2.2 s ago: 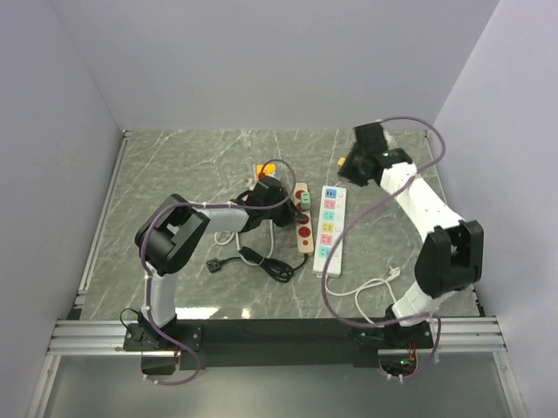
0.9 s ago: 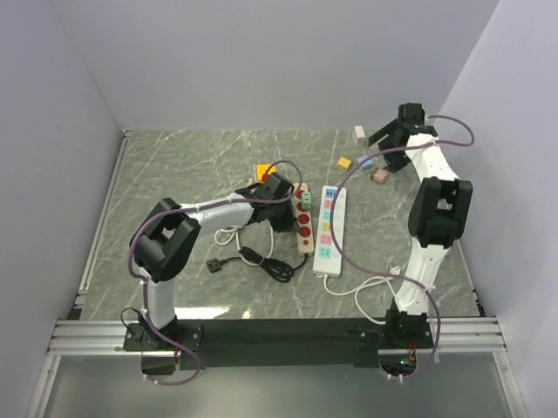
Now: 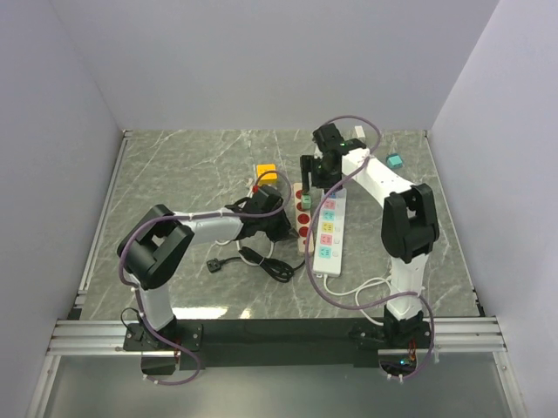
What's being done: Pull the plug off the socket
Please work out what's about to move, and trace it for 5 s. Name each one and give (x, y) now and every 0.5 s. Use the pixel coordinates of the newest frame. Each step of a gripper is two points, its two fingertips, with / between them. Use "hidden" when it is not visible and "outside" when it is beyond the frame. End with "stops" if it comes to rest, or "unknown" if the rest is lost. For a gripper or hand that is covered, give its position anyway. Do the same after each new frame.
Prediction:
green plug: (305, 201) (305, 201) (305, 201) (308, 197) (328, 176) (356, 172) (360, 176) (360, 177) hidden (360, 177) (360, 177)
robot's left gripper: (298, 235)/(298, 235) (298, 234)/(298, 234) (307, 223)/(307, 223) (310, 226)/(310, 226) (309, 225)/(309, 225) (301, 214)/(301, 214) (268, 219)/(268, 219) (256, 227)/(256, 227) (248, 234)/(248, 234) (245, 238)/(245, 238) (244, 238)/(244, 238)
robot's right gripper: (303, 193)/(323, 193) (301, 199)/(308, 198) (301, 200)/(308, 199) (301, 195)/(309, 195) (344, 171)/(350, 175) (367, 164)/(370, 169) (366, 151)/(377, 170) (288, 154)/(311, 159) (256, 159)/(281, 157) (254, 169)/(279, 169) (254, 177)/(271, 177)

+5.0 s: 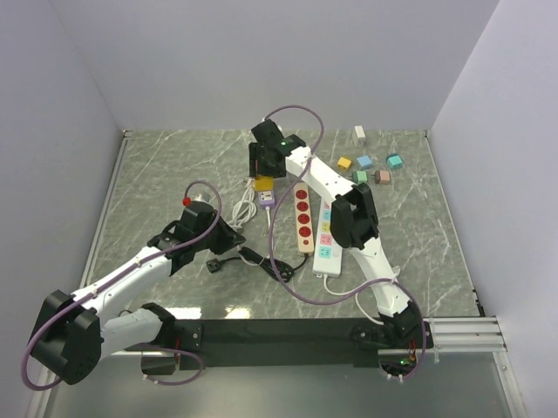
yellow cube adapter: (264, 178) (278, 196) (280, 214) (282, 212) (282, 205) (280, 198) (280, 195) (285, 205) (283, 206) (286, 192) (330, 166)
purple power strip: (266, 190) (279, 207) (280, 224) (282, 222) (279, 218) (276, 212) (279, 207) (285, 216) (282, 218) (280, 217) (278, 215)
black bundled power cord: (260, 264) (258, 270) (256, 273) stops
robot's left gripper: (244, 238)/(244, 238) (255, 233)/(255, 233) (278, 233)/(278, 233) (284, 230)/(284, 230) (287, 227)/(287, 227) (289, 232)/(289, 232) (272, 232)/(272, 232) (275, 224)/(275, 224) (287, 229)/(287, 229) (285, 229)/(285, 229) (283, 224)/(283, 224)
robot's right gripper: (254, 177)/(271, 177) (272, 199)/(289, 199) (269, 212)/(287, 215) (271, 209)/(289, 212) (275, 204)/(293, 207) (269, 197)/(286, 201) (273, 199)/(291, 199) (275, 206)/(292, 206) (273, 207)/(291, 209) (269, 195)/(287, 197) (331, 155)/(346, 165)

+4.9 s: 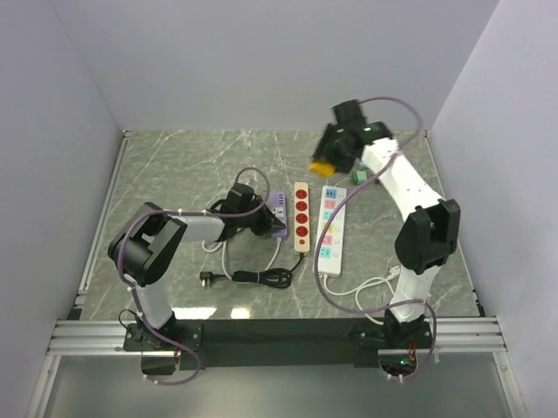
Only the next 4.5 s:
yellow cube adapter: (323, 165) (368, 175) (379, 174) (377, 165) (380, 170) stops
robot's left gripper: (284, 225)/(284, 225) (279, 203)/(279, 203) (275, 208)/(275, 208) (273, 211)/(273, 211) (260, 214)/(282, 202) (247, 199)/(271, 188) (240, 189)/(264, 180) (234, 183)/(257, 174) stops
robot's right gripper: (315, 162)/(331, 170) (372, 171)/(384, 183) (376, 169)/(385, 183) (368, 152)/(380, 171) (362, 143)/(380, 160) (328, 192)/(352, 200) (347, 215)/(372, 220) (359, 218)/(386, 222) (362, 212)/(389, 216) (363, 207)/(390, 211)

